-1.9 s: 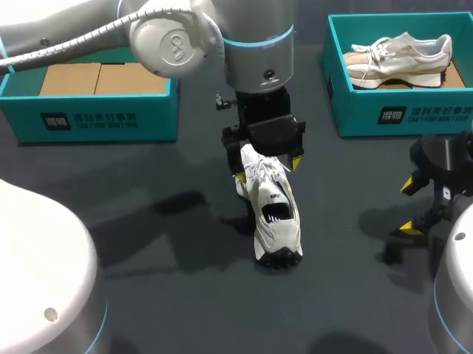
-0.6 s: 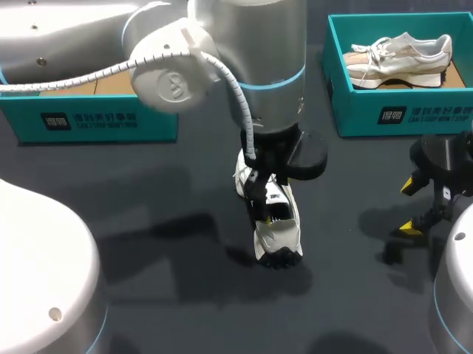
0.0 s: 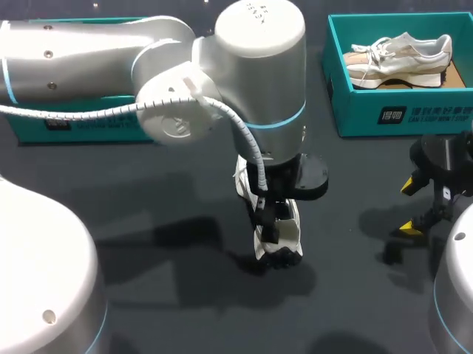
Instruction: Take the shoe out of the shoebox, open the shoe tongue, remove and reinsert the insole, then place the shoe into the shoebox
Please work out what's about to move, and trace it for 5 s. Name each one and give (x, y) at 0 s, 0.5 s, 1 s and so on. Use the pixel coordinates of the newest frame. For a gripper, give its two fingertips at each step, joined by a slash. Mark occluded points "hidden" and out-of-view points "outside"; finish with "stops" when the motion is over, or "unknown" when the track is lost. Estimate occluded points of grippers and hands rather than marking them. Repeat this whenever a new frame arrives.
white sneaker with black logo: (271, 205) (271, 205) (271, 205) (271, 200) (271, 193) (269, 180) (250, 129) (243, 111) (217, 72) (173, 35) (161, 28)
robot's left gripper: (280, 205)/(273, 243) (282, 221)/(282, 258) (282, 227)/(288, 265) (282, 235)/(288, 262) (285, 247)/(286, 254) (279, 229)/(280, 236) (255, 172)/(256, 179) (250, 164)/(250, 170) (212, 104)/(212, 110) (164, 66)/(163, 71) (156, 61)/(156, 66)

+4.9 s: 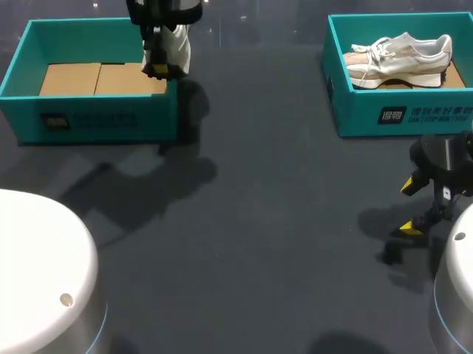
white sneaker with black logo: (171, 34) (124, 9) (85, 3) (65, 2) (73, 4) (83, 10) (83, 17) (85, 30) (89, 45) (94, 57) (98, 69)
robot's left gripper: (163, 66)/(162, 71) (106, 27)/(105, 32) (71, 15)/(70, 19) (41, 15)/(36, 19) (32, 20)/(25, 24) (25, 18)/(16, 19) (13, 19)/(5, 18) (23, 36)/(15, 34) (25, 43)/(18, 41) (29, 62)/(21, 60) (40, 77)/(32, 75)

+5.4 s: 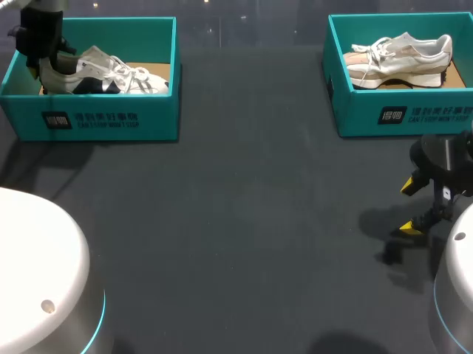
white sneaker with black logo: (102, 78) (100, 85) (99, 91) (98, 95) stops
robot's left gripper: (45, 80)/(38, 78) (38, 86)/(31, 84) (40, 94)/(34, 92) (41, 101)/(34, 99) (43, 103)/(27, 100) (51, 90)/(27, 86) (50, 64)/(12, 60) (36, 50)/outside (31, 45)/outside stops
robot's right gripper: (403, 232)/(404, 198) (403, 232)/(404, 198) (403, 232)/(404, 198) (403, 232)/(404, 198) (403, 232)/(404, 198) (404, 232)/(404, 198) (403, 232)/(404, 198) (403, 232)/(404, 198) (403, 232)/(404, 198) (403, 207)/(407, 173) (426, 132)/(443, 105)

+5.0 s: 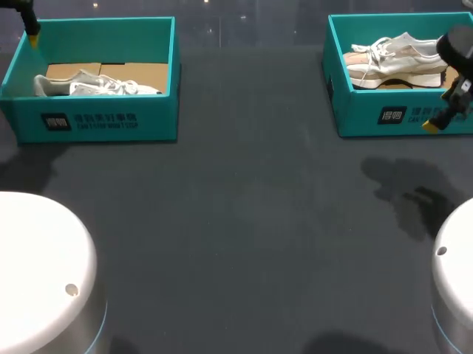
robot's right gripper: (426, 132)/(443, 105) (427, 118)/(447, 93) (446, 87)/outside (441, 52)/outside (434, 36)/(471, 25) (434, 32)/(471, 23) (427, 39)/(463, 32) (432, 48)/(465, 44) (433, 59)/(461, 56) (431, 65)/(457, 63) (436, 68)/(451, 67)

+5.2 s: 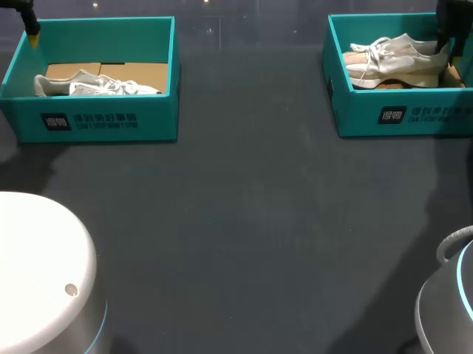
white and beige sneaker: (395, 63) (400, 57) (404, 52) (412, 40) (425, 18) (427, 2) (412, 0) (388, 5) (355, 28) (333, 64) (316, 101)
robot's right gripper: (442, 67)/(449, 67) (444, 61)/(451, 61) (455, 51)/(462, 51) (469, 40)/outside outside outside outside outside (430, 32)/(440, 31) (409, 63)/(419, 62) (393, 98)/(403, 97)

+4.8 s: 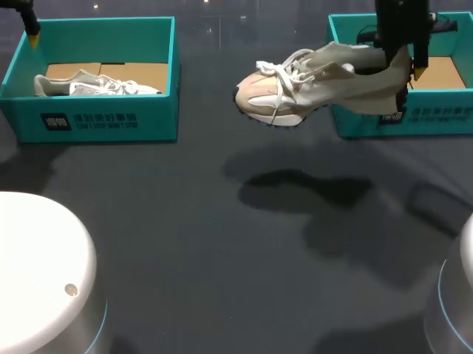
white and beige sneaker: (324, 85) (303, 125) (283, 164) (264, 200) (254, 219) (246, 229) (243, 232) stops
robot's right gripper: (401, 82)/(411, 81) (376, 126)/(385, 125) (355, 161)/(364, 160) (334, 200)/(342, 200) (325, 219)/(333, 219) (313, 230)/(321, 230) (297, 226)/(321, 225) (286, 194)/(330, 190) (316, 172)/(356, 155) (347, 172)/(369, 143) (353, 175)/(367, 144)

